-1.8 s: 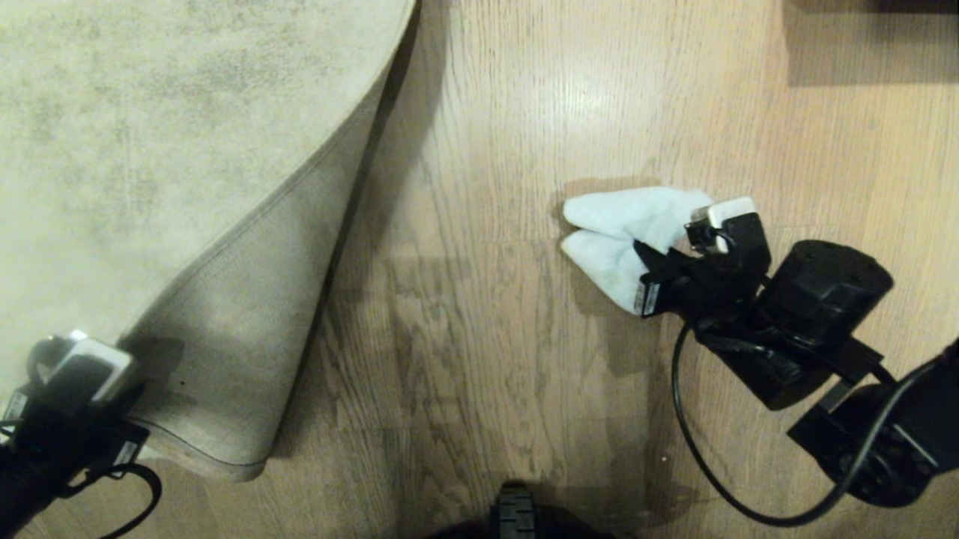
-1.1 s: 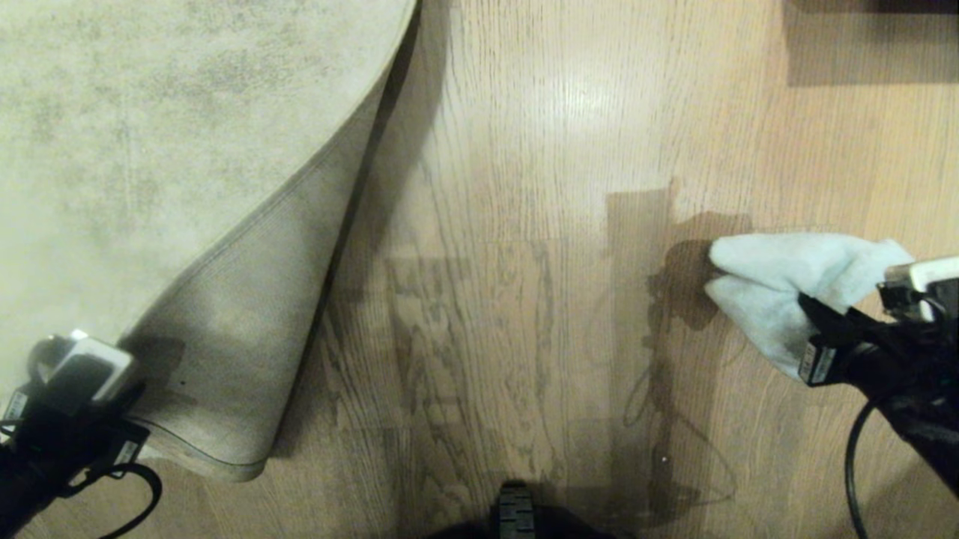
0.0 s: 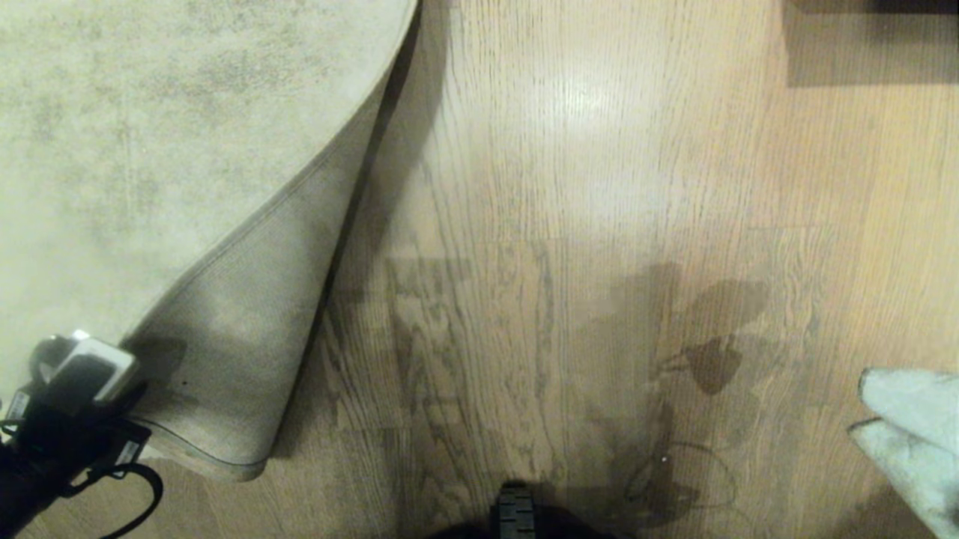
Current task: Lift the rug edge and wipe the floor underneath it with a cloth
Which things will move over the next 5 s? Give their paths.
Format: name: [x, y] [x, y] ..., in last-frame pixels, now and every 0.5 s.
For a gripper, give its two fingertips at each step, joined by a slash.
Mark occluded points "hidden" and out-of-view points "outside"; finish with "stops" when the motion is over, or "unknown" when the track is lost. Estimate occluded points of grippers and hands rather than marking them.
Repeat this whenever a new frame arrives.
light blue cloth: [937, 446] [884, 512] [884, 506] [884, 506] [898, 502] [908, 494] [913, 490] stops
robot's left gripper: [148, 408]/[155, 410] [149, 406]/[156, 409] [148, 404]/[155, 407] [148, 405]/[155, 408] [148, 403]/[155, 406] [147, 404]/[154, 407] [147, 403]/[154, 406] [145, 399]/[152, 402] [147, 408]/[154, 411] [153, 425]/[160, 427] [136, 415]/[185, 427]

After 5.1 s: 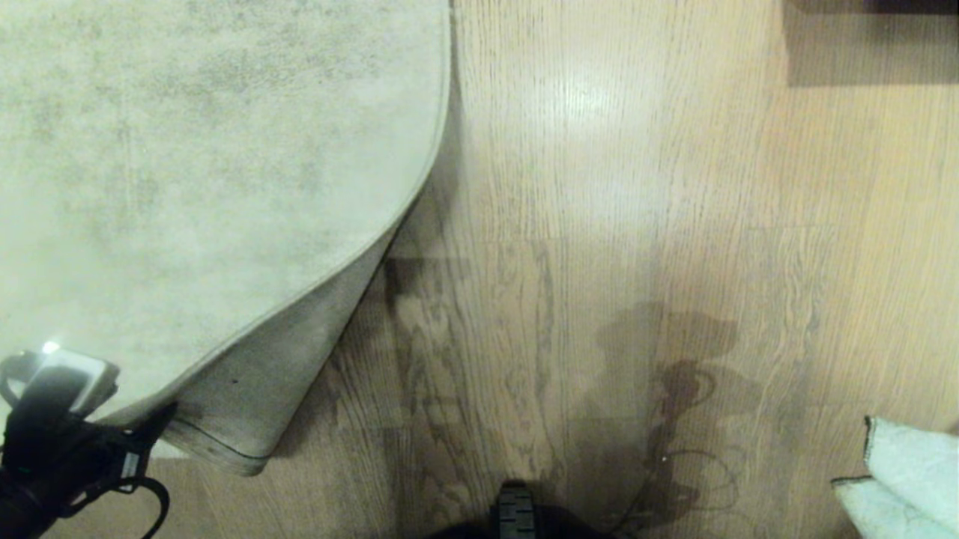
pale gray rug: [202, 213] [207, 211] [210, 211] [227, 225] stops
robot's left gripper: [134, 413]/[187, 426] [114, 391]/[196, 406] [68, 365]/[173, 377] [77, 381]/[183, 389] [131, 443]/[225, 459] [153, 499]/[235, 517] [208, 538]/outside [235, 531]/[237, 532] [277, 517]/[279, 518] [316, 493]/[318, 493] [344, 475]/[345, 476]

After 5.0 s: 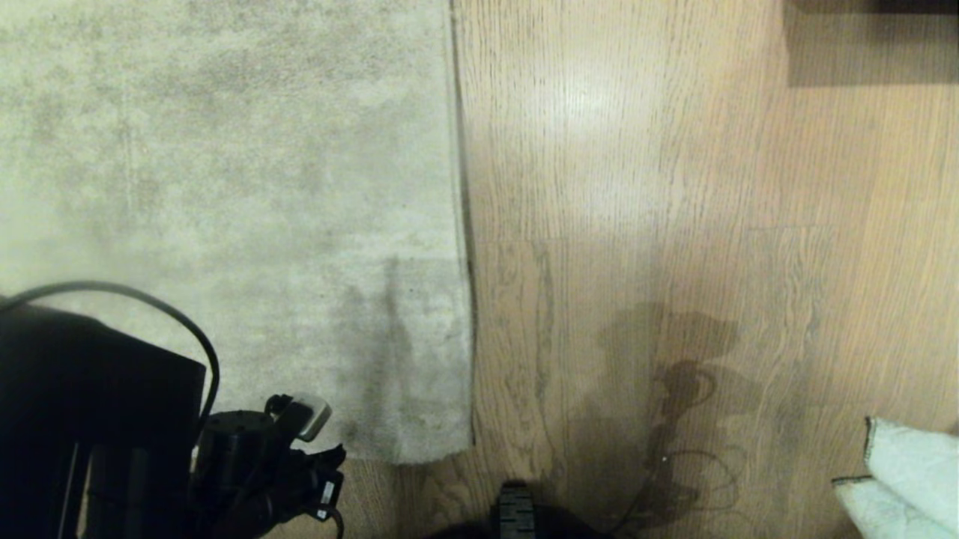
robot's left gripper: [344, 475]/[345, 476] [382, 445]/[383, 446] [414, 443]/[415, 443] [414, 444]/[416, 444] [420, 433]/[421, 434] [408, 405]/[410, 405] [347, 406]/[349, 406] [291, 414]/[293, 414] [242, 387]/[244, 387] [155, 361]/[158, 360] [166, 368]/[169, 368]

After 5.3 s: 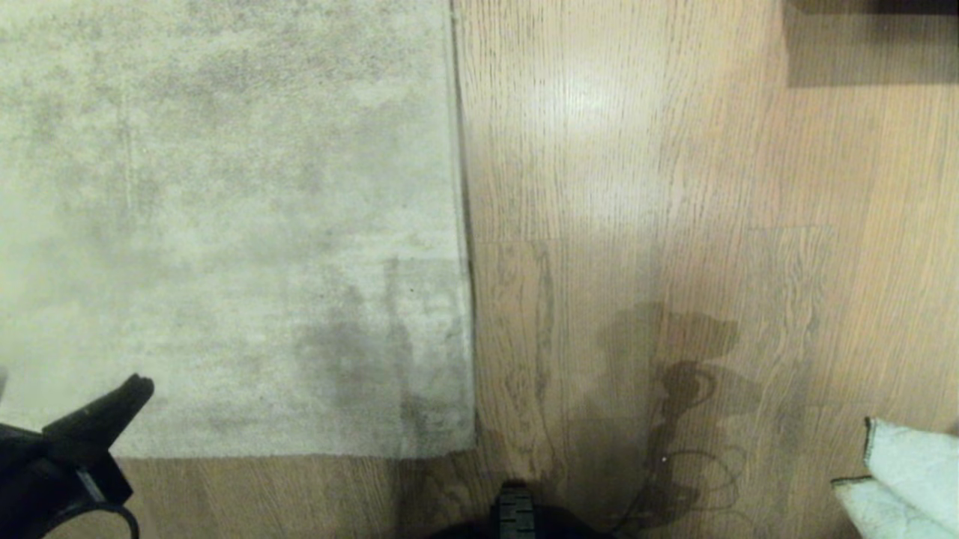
robot's left gripper: [168, 406]/[170, 406] outside outside outside outside outside outside stops

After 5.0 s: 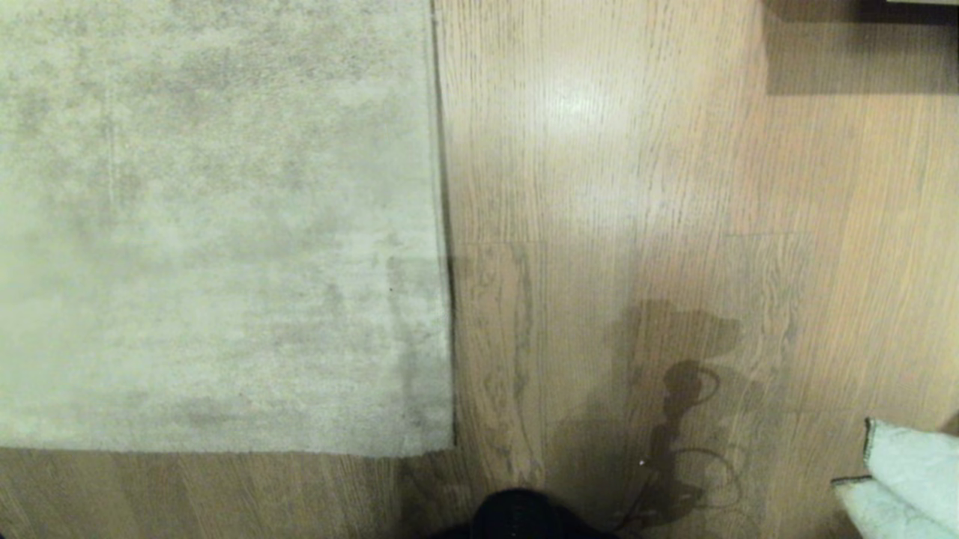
pale gray rug: [222, 229] [203, 228] [192, 228] stops
light blue cloth: [917, 487] [917, 487] [917, 487] [917, 487] [912, 457] [898, 383] [885, 309] [865, 257] [842, 235] [828, 221] [821, 215]
robot's right gripper: outside outside outside outside outside outside [932, 314]/[935, 314] [882, 243]/[886, 244] [858, 221]/[861, 221] [841, 209]/[843, 209] [816, 211]/[861, 214]

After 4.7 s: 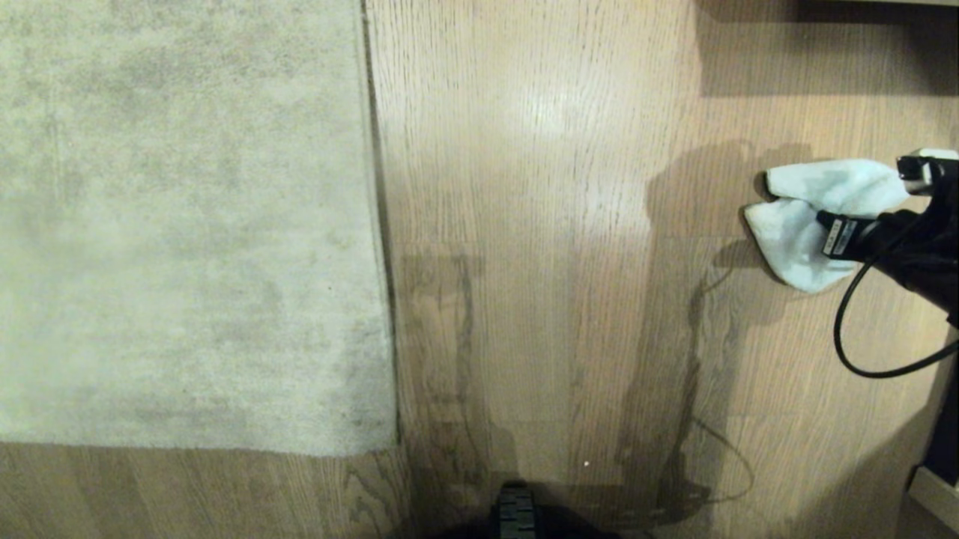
light blue cloth: [824, 217] [819, 213] [827, 216] [860, 201] [856, 229] [826, 236] [789, 230] [786, 220] [795, 207] [790, 200] [774, 196]
robot's right gripper: [830, 211]/[848, 212] [820, 208]/[875, 211] [849, 206]/[925, 212] [897, 197]/outside [894, 226]/outside [863, 235]/[955, 237] [820, 223]/[902, 197] [830, 182]/[914, 156] [845, 187]/[930, 165] [818, 225]/[894, 207] [799, 207]/[872, 186]

